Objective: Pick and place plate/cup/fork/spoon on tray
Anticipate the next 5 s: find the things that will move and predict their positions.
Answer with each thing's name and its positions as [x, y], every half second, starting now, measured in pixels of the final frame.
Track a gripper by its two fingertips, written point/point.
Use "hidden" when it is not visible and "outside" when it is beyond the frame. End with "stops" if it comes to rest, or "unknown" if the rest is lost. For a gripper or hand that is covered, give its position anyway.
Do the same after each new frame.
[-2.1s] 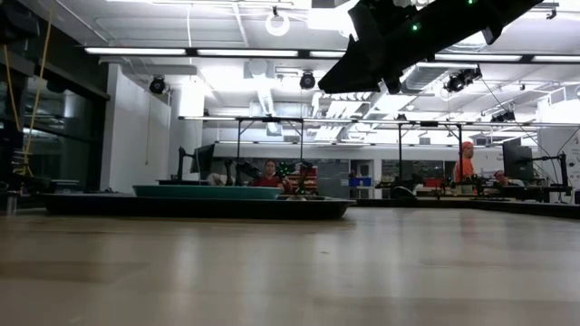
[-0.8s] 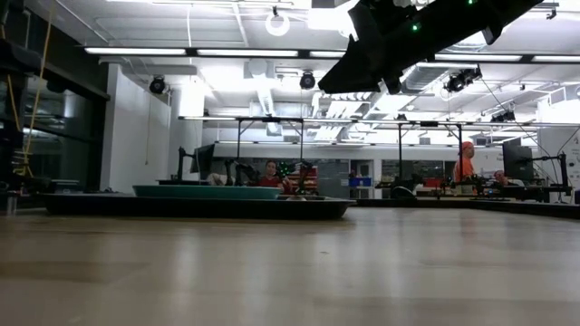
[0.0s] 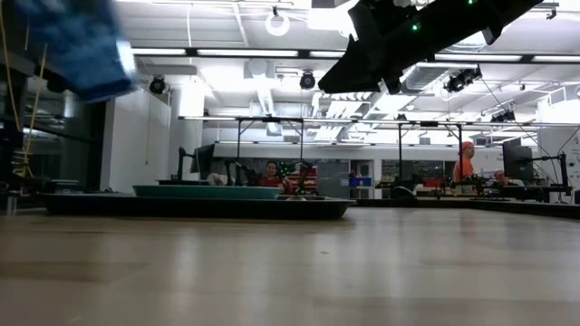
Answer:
blue textured cup: [80, 42] [153, 93] [157, 133] [158, 156] [157, 172] [155, 175] stops
left gripper: [47, 16]/[60, 13] [146, 81]/[150, 77] [144, 122]/[149, 120] [143, 146]/[149, 144] [142, 162]/[147, 160] [140, 165]/[146, 163] [140, 163]/[150, 163] [166, 129]/[178, 126] [200, 83]/[212, 74] [193, 20]/[192, 15] [159, 11]/[131, 1]
right gripper: [318, 84]/[322, 90] [316, 82]/[320, 88] [316, 82]/[320, 88] [316, 82]/[320, 88] [316, 82]/[320, 88] [316, 82]/[320, 88] [316, 82]/[320, 88] [316, 81]/[319, 87] [314, 79]/[318, 85] [313, 74]/[316, 80] [311, 70]/[315, 75]

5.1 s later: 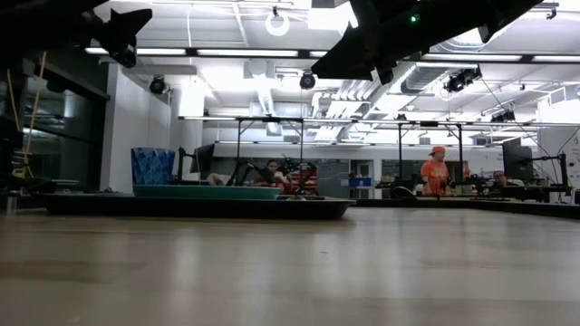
left gripper: [152, 12]/[118, 0] [146, 27]/[117, 8] [144, 42]/[127, 28] [145, 54]/[143, 50] [146, 55]/[145, 52] [145, 61]/[143, 57] [143, 66]/[142, 62] stops
right gripper: [311, 69]/[314, 74] [315, 62]/[319, 68] [340, 66]/[344, 71] [378, 76]/[380, 80] [409, 88]/[405, 91] [422, 88]/[420, 92] [436, 88]/[436, 93] [447, 90]/[448, 94] stops

